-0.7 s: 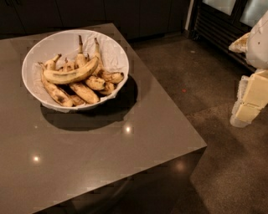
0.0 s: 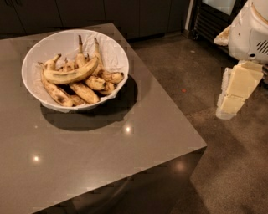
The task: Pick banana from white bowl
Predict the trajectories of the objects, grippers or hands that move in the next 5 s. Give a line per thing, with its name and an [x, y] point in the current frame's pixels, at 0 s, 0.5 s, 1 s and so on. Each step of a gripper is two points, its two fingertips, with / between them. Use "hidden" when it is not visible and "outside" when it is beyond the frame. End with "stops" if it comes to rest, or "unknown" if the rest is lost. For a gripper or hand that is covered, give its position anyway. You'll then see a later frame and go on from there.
robot gripper: [224, 117]/[215, 41] [196, 110]/[179, 38] [172, 99]/[152, 27] [154, 89]/[130, 16] [139, 82]/[112, 8] [125, 81]/[98, 8] [109, 79]/[84, 14] [96, 79]/[74, 22] [87, 82]/[69, 33] [83, 81]/[69, 48] [81, 85]/[68, 55]

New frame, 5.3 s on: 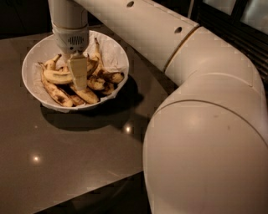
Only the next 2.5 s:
spotted yellow banana: [71, 74] [70, 73] [67, 70] [69, 71] [70, 77] [71, 81]
robot gripper: [81, 89]/[68, 59] [80, 85]/[70, 62] [76, 79]/[72, 64] [78, 82]/[74, 66] [80, 90]/[76, 71] [80, 95]/[77, 76]

